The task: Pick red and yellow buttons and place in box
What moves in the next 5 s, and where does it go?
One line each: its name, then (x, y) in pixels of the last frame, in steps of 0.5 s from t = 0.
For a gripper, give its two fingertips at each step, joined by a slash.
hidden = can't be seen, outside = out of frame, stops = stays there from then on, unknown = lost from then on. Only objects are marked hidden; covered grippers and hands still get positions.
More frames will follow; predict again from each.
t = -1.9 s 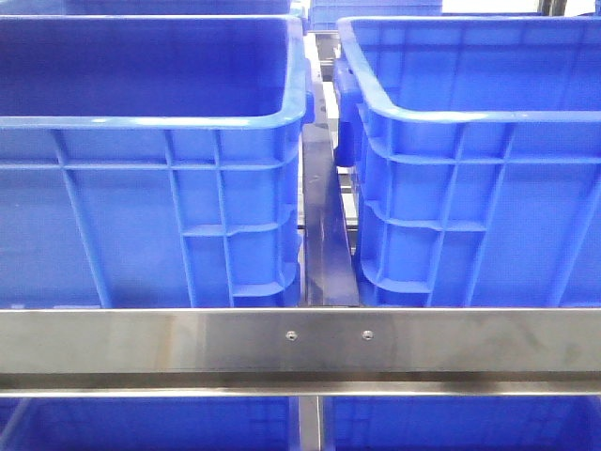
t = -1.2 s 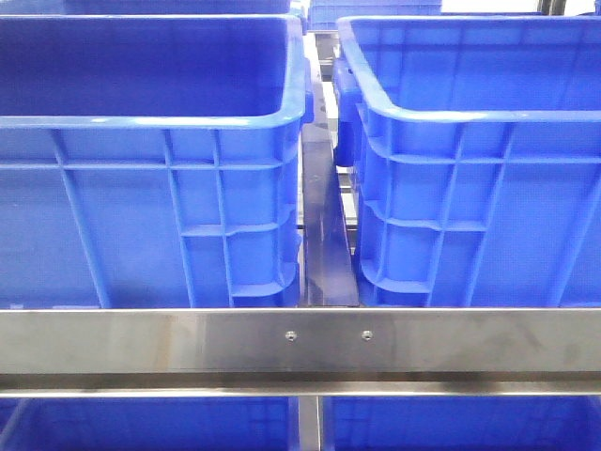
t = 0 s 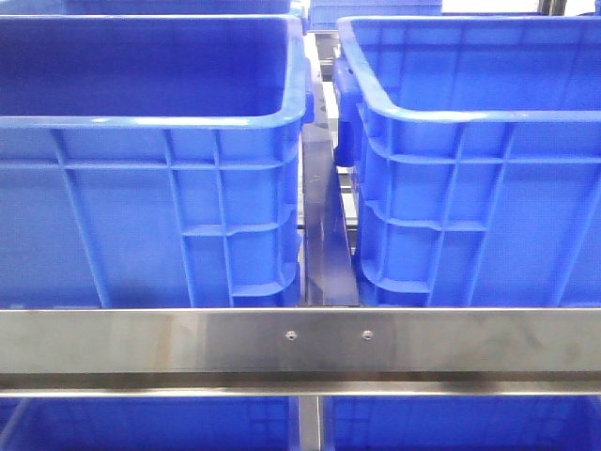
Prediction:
left gripper: outside outside outside (34, 103)/(110, 99) (58, 171)/(134, 164) (75, 195)/(148, 189) (101, 204)/(136, 200) (88, 150)/(122, 145) outside outside outside

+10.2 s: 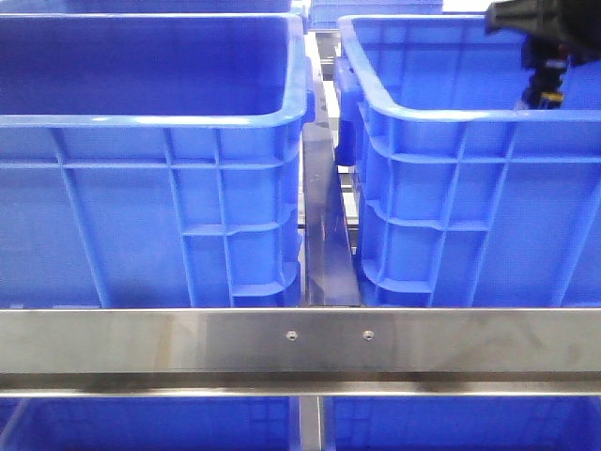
red push button: (545, 86) (503, 113) hidden hidden (494, 133) stops
right gripper: (529, 66)/(573, 65) (486, 96)/(526, 95) (478, 115)/(518, 115) (466, 117)/(539, 118) (458, 112)/(562, 113) outside outside outside outside outside outside

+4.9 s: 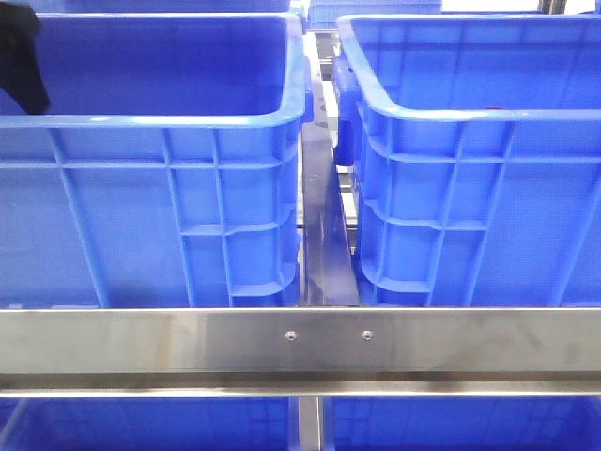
left gripper: (0, 118)/(41, 114) (0, 193)/(69, 188) (17, 203)/(54, 199) (20, 109)/(54, 103) outside outside outside outside outside outside outside

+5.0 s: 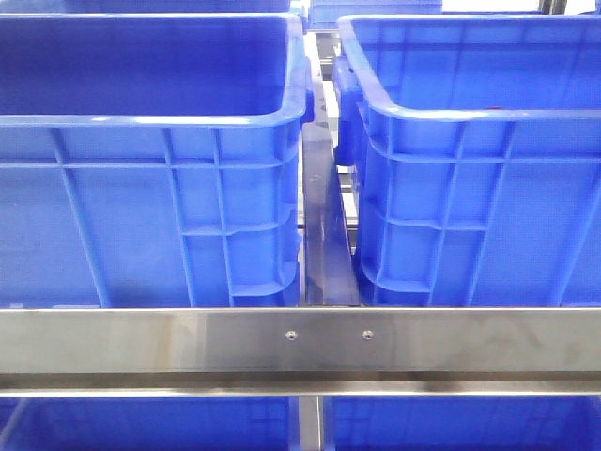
yellow push button: hidden hidden hidden hidden hidden hidden (576, 43) hidden hidden hidden (583, 133)
right gripper: outside outside outside outside outside outside (565, 11)/(599, 13) (578, 101)/(599, 102) (565, 115)/(599, 116) (561, 102)/(599, 103) (562, 82)/(599, 84)

